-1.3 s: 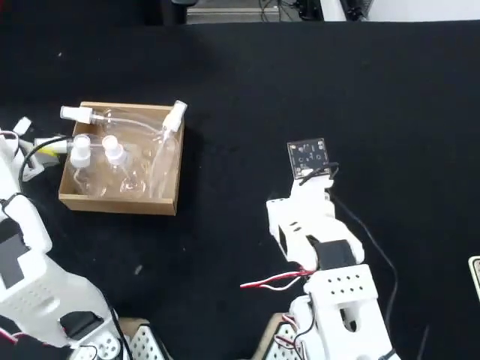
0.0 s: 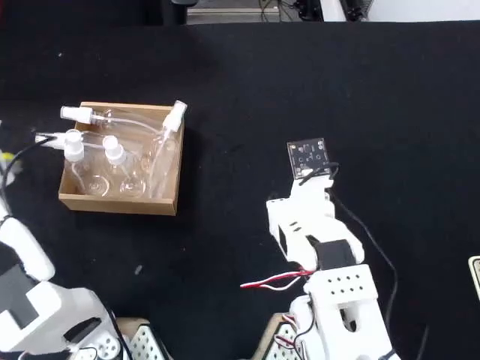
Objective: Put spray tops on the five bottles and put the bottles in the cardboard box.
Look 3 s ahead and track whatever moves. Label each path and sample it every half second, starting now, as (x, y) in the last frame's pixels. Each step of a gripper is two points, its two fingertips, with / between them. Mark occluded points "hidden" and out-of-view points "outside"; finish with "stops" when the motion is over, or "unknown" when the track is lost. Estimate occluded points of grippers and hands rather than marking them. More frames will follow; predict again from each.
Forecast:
left gripper: (20, 166)/(19, 173) outside (31, 210)/(36, 210) (79, 226)/(78, 225) (104, 234)/(101, 234) (117, 237)/(112, 237) (119, 236)/(114, 236)
right gripper: (303, 200)/(297, 202) (303, 203)/(297, 205) (310, 211)/(304, 212) (315, 226)/(309, 228) (312, 236)/(306, 238) stops

